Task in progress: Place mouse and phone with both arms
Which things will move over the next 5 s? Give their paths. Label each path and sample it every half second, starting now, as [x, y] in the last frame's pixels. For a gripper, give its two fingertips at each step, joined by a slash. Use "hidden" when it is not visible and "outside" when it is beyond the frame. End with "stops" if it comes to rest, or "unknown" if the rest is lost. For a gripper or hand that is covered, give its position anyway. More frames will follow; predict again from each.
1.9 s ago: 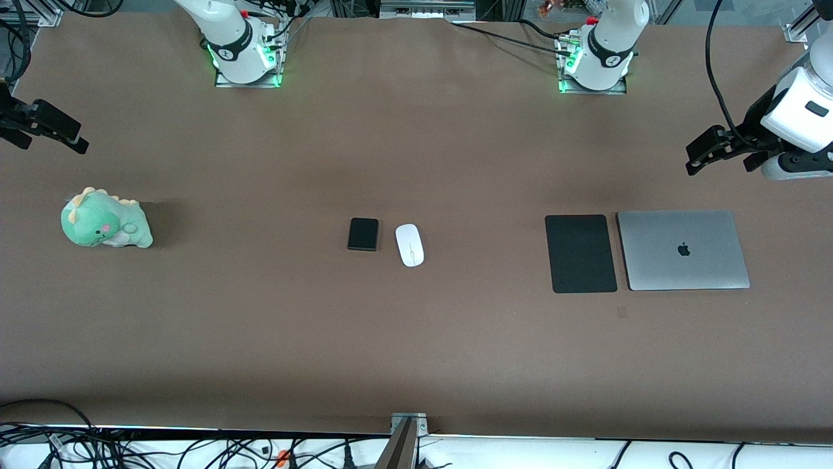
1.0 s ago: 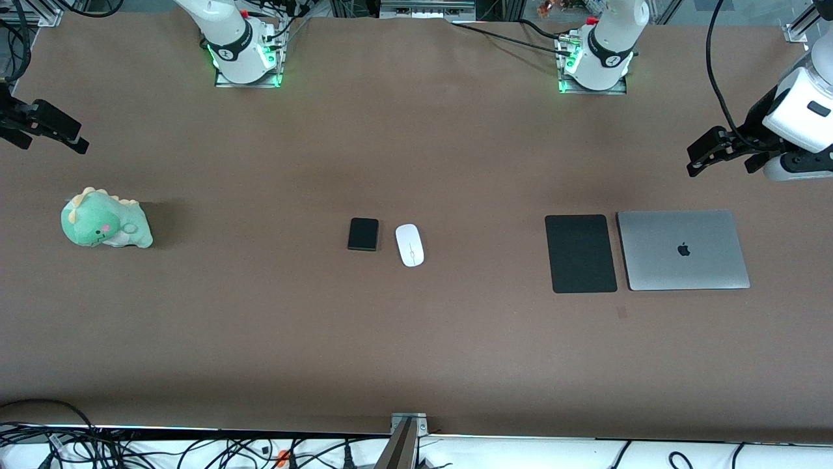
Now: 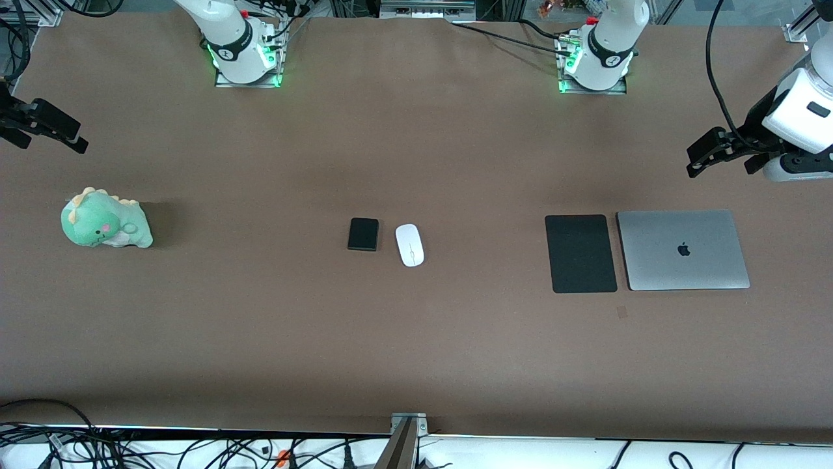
robot's left gripper: [690, 173]/[744, 169] [687, 174]/[740, 171] [680, 179]/[732, 177] [633, 197]/[680, 199] [533, 216]/[575, 213] [444, 235]/[480, 228] [406, 238]/[440, 228] [393, 253]/[425, 242] [389, 252]/[420, 242] stops
robot's right gripper: [30, 144]/[83, 149] [30, 144]/[82, 148] [31, 144]/[83, 148] [60, 148]/[111, 151] [104, 173]/[151, 173] [122, 190]/[167, 190] [158, 204]/[200, 209] [185, 212]/[226, 219] [189, 214]/[230, 221] stops

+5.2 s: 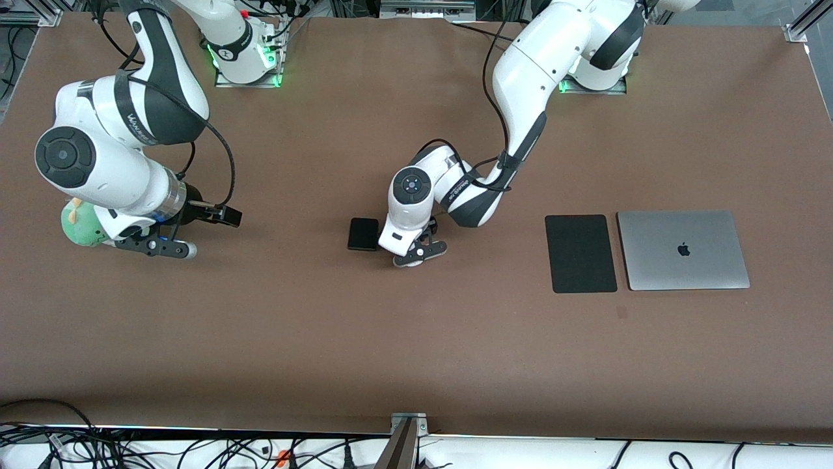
white computer mouse: [410, 248] [413, 250] hidden hidden hidden [582, 249] stops
small black phone: [363, 234] [363, 234] [363, 234] [363, 234] [363, 234] [363, 234] [363, 234] [361, 235] [356, 238] [351, 240] [302, 251]
robot's left gripper: [392, 245]/[419, 237] [397, 247]/[418, 241] [429, 264]/[452, 259] [506, 258]/[530, 255] [565, 241]/[589, 240] [570, 243]/[592, 243] [567, 246]/[597, 246] [580, 252]/[614, 251] [627, 221]/[670, 219] [689, 181]/[740, 180] [717, 160]/[773, 159]
robot's right gripper: [193, 215]/[234, 222] [196, 215]/[237, 222] [203, 218]/[243, 224] [248, 229]/[287, 235] [304, 235]/[341, 237] [343, 241]/[377, 244] [347, 241]/[380, 244] [344, 239]/[376, 241] [350, 237]/[377, 239] [343, 239]/[370, 241] [286, 256]/[316, 255]

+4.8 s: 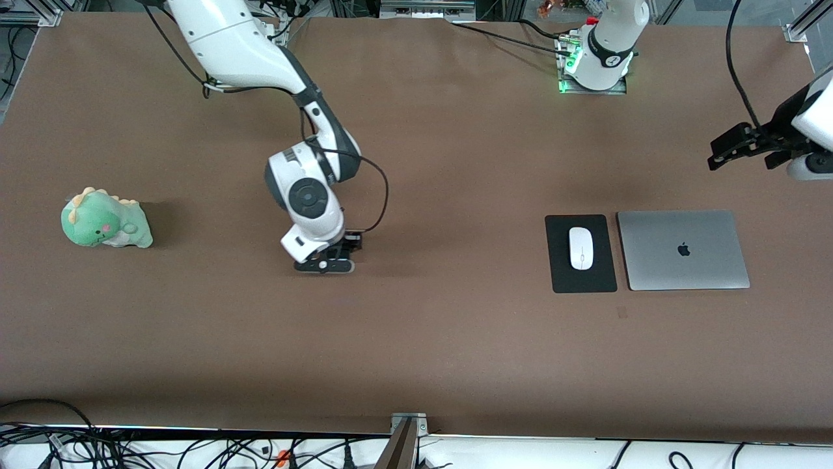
small black phone: [341, 244] [261, 258] [205, 241] [198, 238] [192, 235] stops
robot's left gripper: [711, 166]/[764, 164] [707, 160]/[762, 160] [699, 160]/[754, 161] stops
robot's right gripper: [319, 248]/[347, 249] [242, 261]/[272, 260] [190, 242]/[219, 243] [172, 232]/[199, 234] [173, 234]/[202, 236] [167, 235]/[200, 236] [145, 231]/[181, 231] [95, 205]/[137, 205] [56, 165]/[105, 164] [26, 143]/[79, 143] [22, 147]/[76, 147]

